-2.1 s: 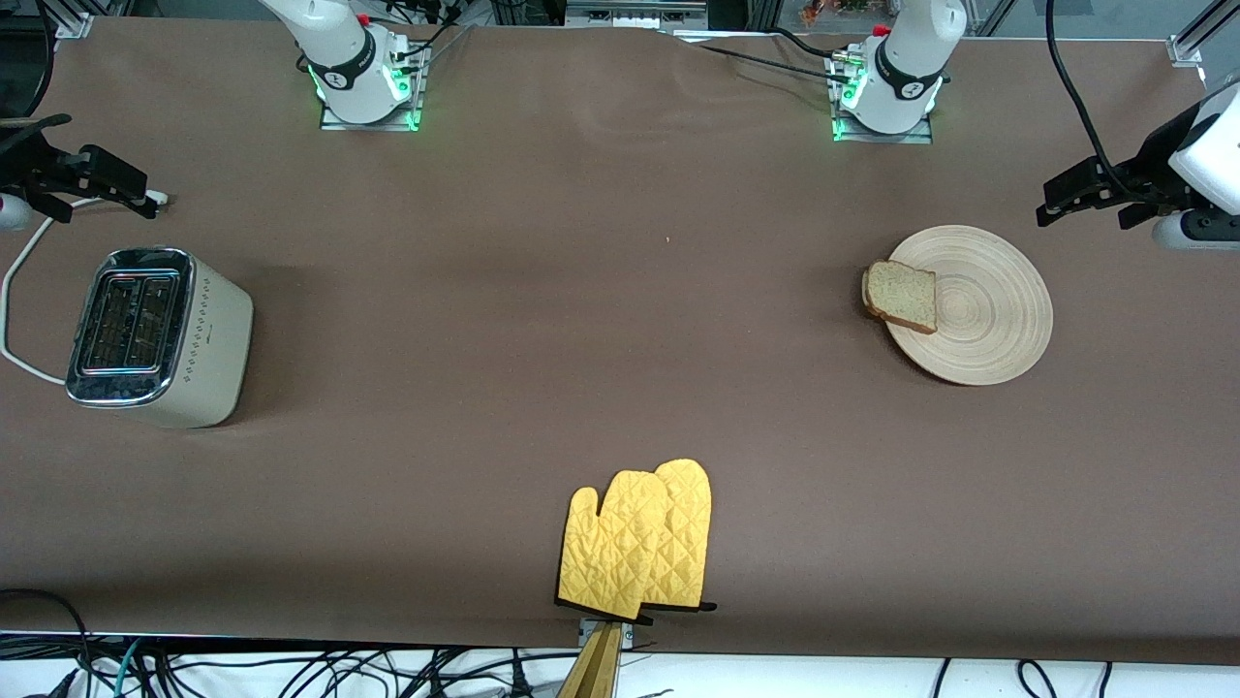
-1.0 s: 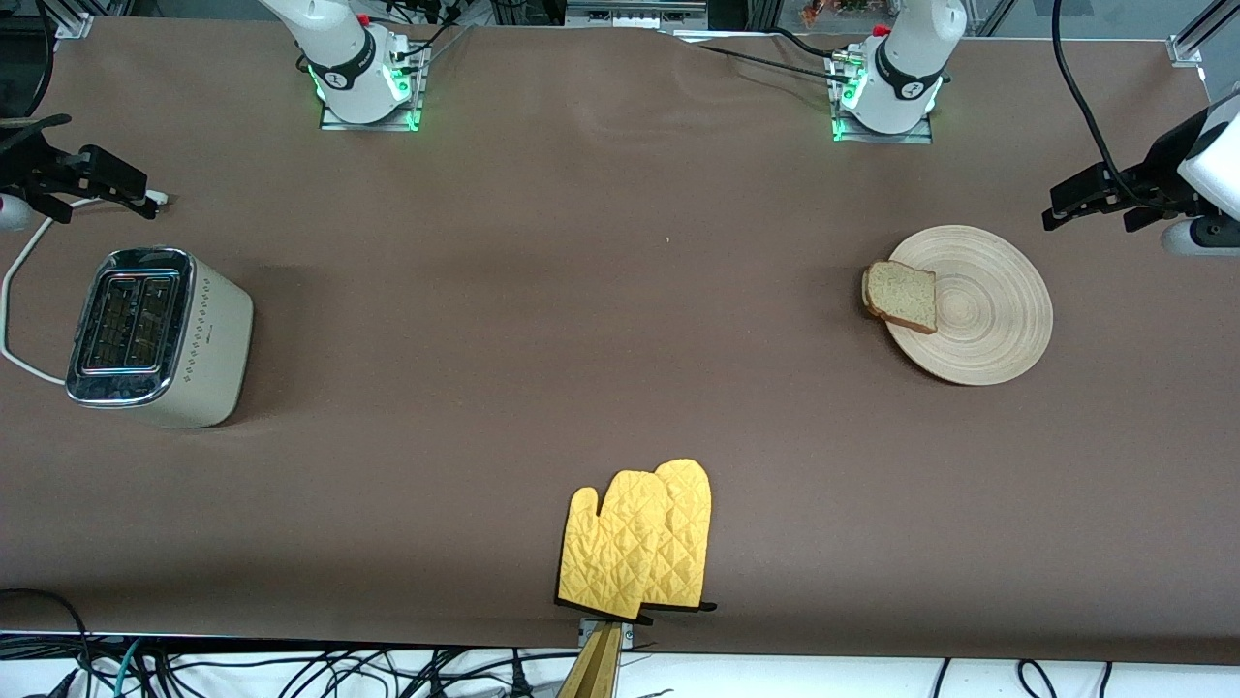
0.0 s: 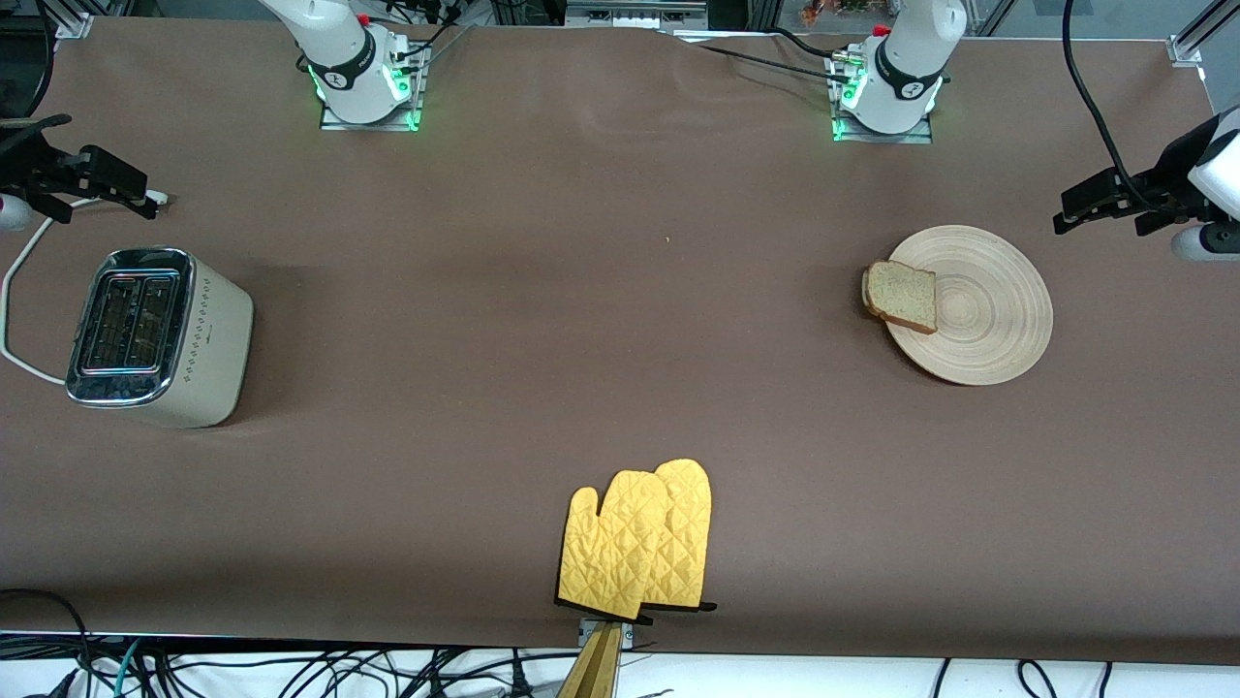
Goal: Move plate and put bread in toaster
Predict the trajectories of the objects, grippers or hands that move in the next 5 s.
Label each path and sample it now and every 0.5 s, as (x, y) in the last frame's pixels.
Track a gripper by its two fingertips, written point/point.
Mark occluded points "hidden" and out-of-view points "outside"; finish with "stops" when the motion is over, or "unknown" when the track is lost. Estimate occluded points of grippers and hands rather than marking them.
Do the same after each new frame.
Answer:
robot's left gripper: (1059, 225)/(1135, 226) (1073, 235)/(1153, 233) (1072, 235)/(1152, 234) (1068, 236)/(1148, 235) (1066, 238)/(1145, 238) (1131, 285)/(1201, 293) (1137, 311)/(1182, 329) (1094, 308)/(1122, 327) (1071, 308)/(1092, 328) (1052, 294)/(1063, 315) (1043, 292)/(1050, 311)

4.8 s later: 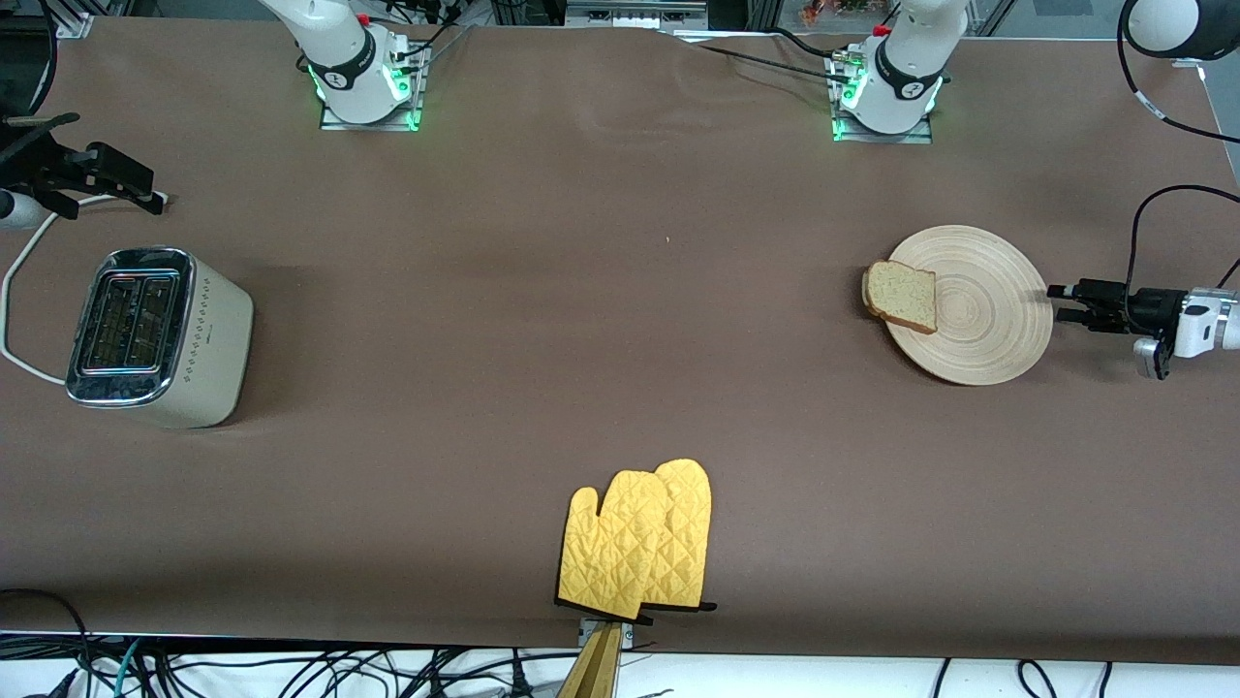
round wooden plate: (967, 304) (967, 304) (966, 304) (958, 305) (933, 311) (890, 324) (848, 337) (790, 345) (708, 346) (626, 347) (577, 344)
slice of bread: (899, 295) (899, 295) (898, 294) (891, 293) (867, 297) (822, 308) (777, 319) (719, 328) (639, 334) (559, 340) (511, 338)
robot's left gripper: (1049, 292)/(1058, 313) (1031, 294)/(1036, 312) (1013, 298)/(1015, 306) (1006, 300)/(1006, 303) (982, 313)/(982, 316) (953, 326)/(953, 328) (931, 337)/(930, 339) (816, 350)/(817, 352) (680, 346)/(681, 347) (640, 336)/(642, 337) (628, 334)/(631, 335)
robot's right gripper: (79, 212)/(156, 207) (86, 214)/(163, 208) (88, 219)/(165, 213) (87, 219)/(164, 213) (85, 219)/(162, 213) (86, 221)/(163, 215) (87, 223)/(164, 217) (86, 223)/(163, 217) (86, 223)/(163, 217) (86, 223)/(163, 217) (103, 231)/(177, 224)

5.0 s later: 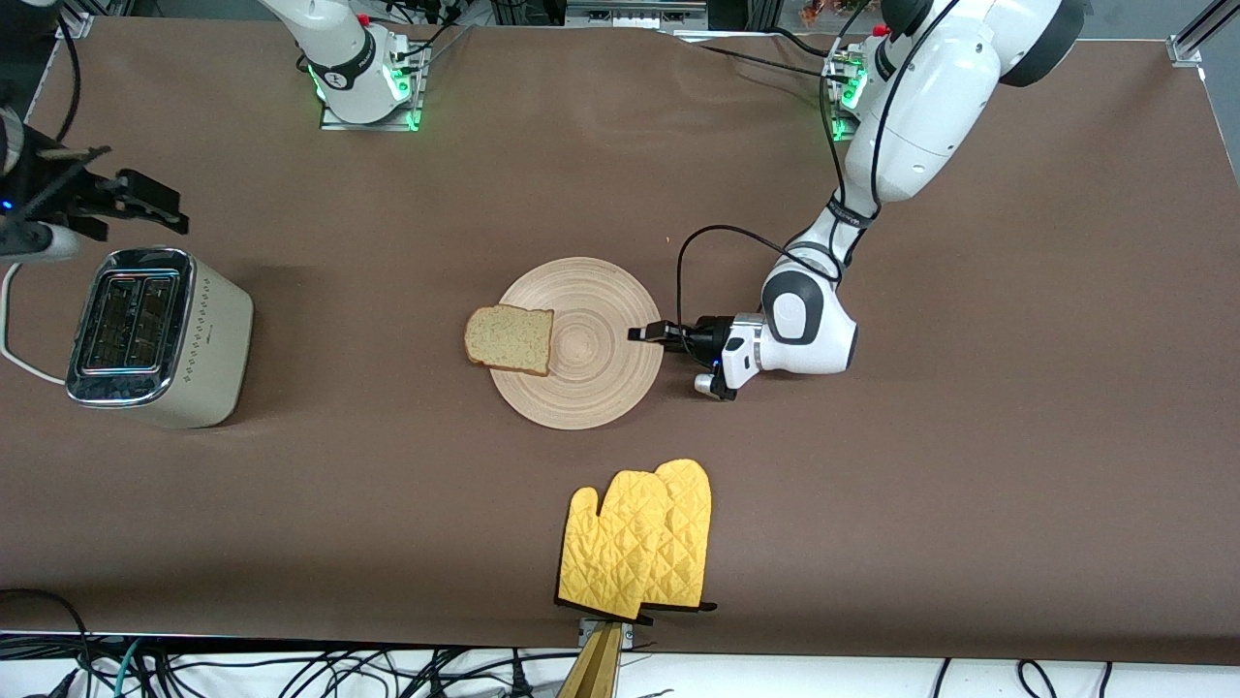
slice of bread: (510, 337) (513, 336) (513, 335) (513, 335) (513, 332) (515, 335) (509, 343) (473, 344) (348, 321) (188, 298) (92, 302)
robot's left gripper: (628, 334)/(630, 335) (632, 340)/(647, 348) (730, 337)/(747, 355) (867, 312)/(894, 344) (956, 267)/(1009, 297) (1043, 215)/(1113, 236) (1004, 197)/(1082, 201) (1012, 232)/(1090, 235) (1035, 240)/(1114, 241) (1065, 241)/(1146, 239) (1076, 241)/(1157, 238)
robot's right gripper: (110, 234)/(184, 227) (261, 276)/(324, 264) (384, 326)/(427, 322) (442, 335)/(469, 328) (466, 339)/(480, 335) (471, 327)/(476, 325) (472, 330)/(473, 330) (441, 336)/(441, 336) (309, 309)/(311, 309) (135, 279)/(137, 279) (31, 283)/(34, 283)

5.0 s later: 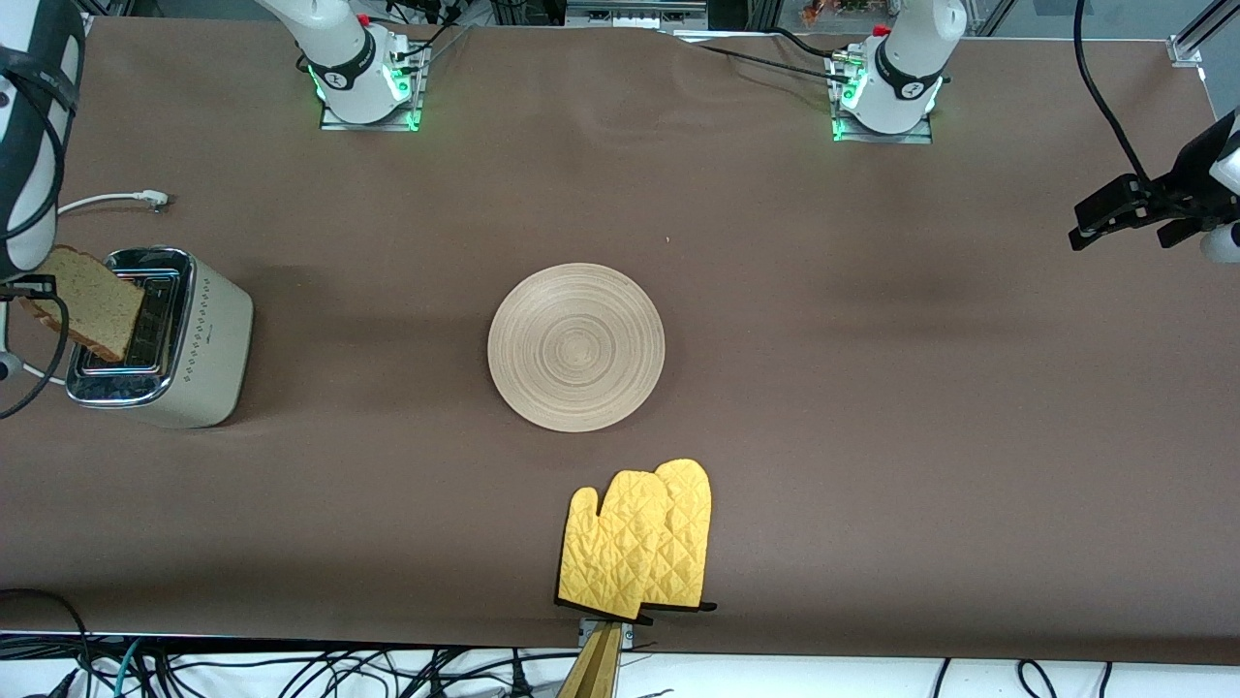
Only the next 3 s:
slice of bread: (85, 302) (111, 312) (116, 312) (123, 315) (132, 325) stops
robot's right gripper: (32, 284)/(34, 284) (51, 296)/(54, 296) (54, 296)/(56, 296) (58, 294)/(66, 294) (65, 304)/(126, 300) (84, 284)/(156, 271) (91, 288)/(165, 273)

